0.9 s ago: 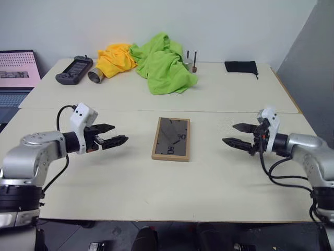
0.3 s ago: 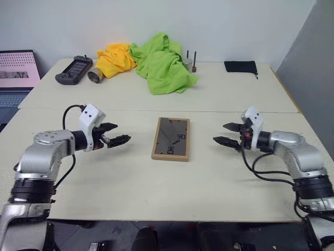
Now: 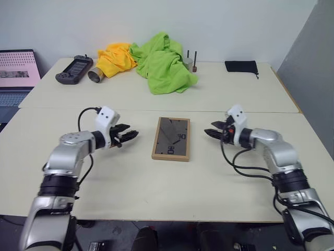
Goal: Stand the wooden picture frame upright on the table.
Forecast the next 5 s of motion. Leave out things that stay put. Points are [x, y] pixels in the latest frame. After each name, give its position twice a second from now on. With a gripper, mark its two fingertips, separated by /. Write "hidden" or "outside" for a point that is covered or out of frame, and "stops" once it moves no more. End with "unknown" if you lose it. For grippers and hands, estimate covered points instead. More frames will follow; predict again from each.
wooden picture frame: [172, 139] [172, 139] [171, 154] [169, 156] [168, 155] [160, 153] [161, 151] [164, 141] [165, 137] [165, 137] [159, 142]
left gripper: [130, 126]/[139, 132] [154, 132]/[154, 134] [152, 148]/[152, 150] [137, 161]/[140, 165] [149, 166]/[151, 165] [154, 166]/[158, 164] [157, 165]/[161, 162] [158, 155]/[162, 152] [158, 151]/[163, 147] [158, 151]/[163, 147] [153, 152]/[157, 149]
right gripper: [211, 123]/[204, 130] [189, 134]/[189, 135] [189, 147]/[188, 148] [202, 154]/[201, 155] [195, 154]/[194, 155] [182, 154]/[181, 155] [184, 153]/[183, 154] [178, 136]/[175, 137] [162, 133]/[158, 134] [176, 130]/[173, 147] [205, 125]/[199, 147]

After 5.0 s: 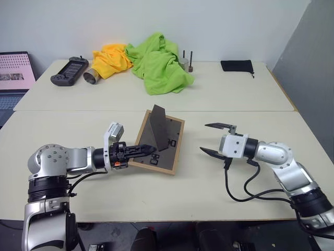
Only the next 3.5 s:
wooden picture frame: [159, 142] [159, 142] [164, 145] [166, 148] [166, 148] [171, 119] [175, 112] [176, 119]
left gripper: [153, 152]/[157, 149] [156, 156]/[160, 152] [160, 158]/[164, 155] [162, 161]/[166, 158] [160, 157]/[165, 154] [133, 128]/[136, 123] [131, 130]/[147, 141] [131, 132]/[147, 142]
right gripper: [205, 125]/[199, 147] [181, 121]/[179, 140] [179, 129]/[178, 141] [179, 119]/[180, 140] [179, 129]/[180, 141] [185, 121]/[182, 130] [183, 126]/[177, 130] [186, 138]/[177, 146]

